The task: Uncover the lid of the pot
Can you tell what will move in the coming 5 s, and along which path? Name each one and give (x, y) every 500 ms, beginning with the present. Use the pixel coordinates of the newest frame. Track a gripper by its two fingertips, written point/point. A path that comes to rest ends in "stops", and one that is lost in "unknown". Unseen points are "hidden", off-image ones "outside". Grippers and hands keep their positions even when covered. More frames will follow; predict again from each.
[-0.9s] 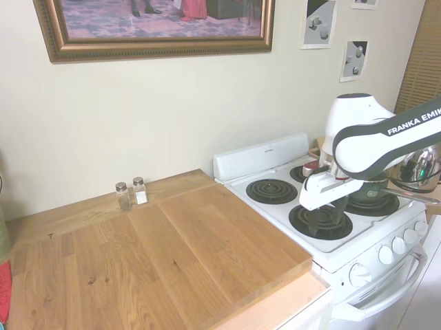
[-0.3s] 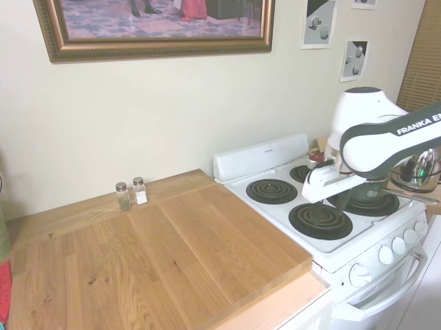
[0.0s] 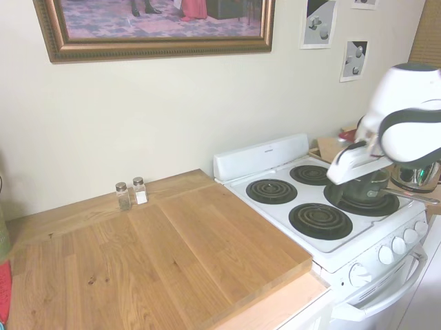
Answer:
glass pot lid with metal handle: (364, 170) (364, 170) (364, 170) (364, 170) (364, 170) (364, 170) (363, 169) (361, 159) (312, 163) (266, 187) (245, 208)
robot gripper: (335, 204)/(358, 195) (392, 165)/(408, 162) (376, 152)/(387, 148) (361, 162)/(372, 156) (363, 163)/(369, 159) (364, 162)/(367, 159) (364, 162)/(367, 160) (362, 149)/(364, 147) (309, 151)/(313, 148) (262, 176)/(266, 174) (245, 198)/(249, 195)

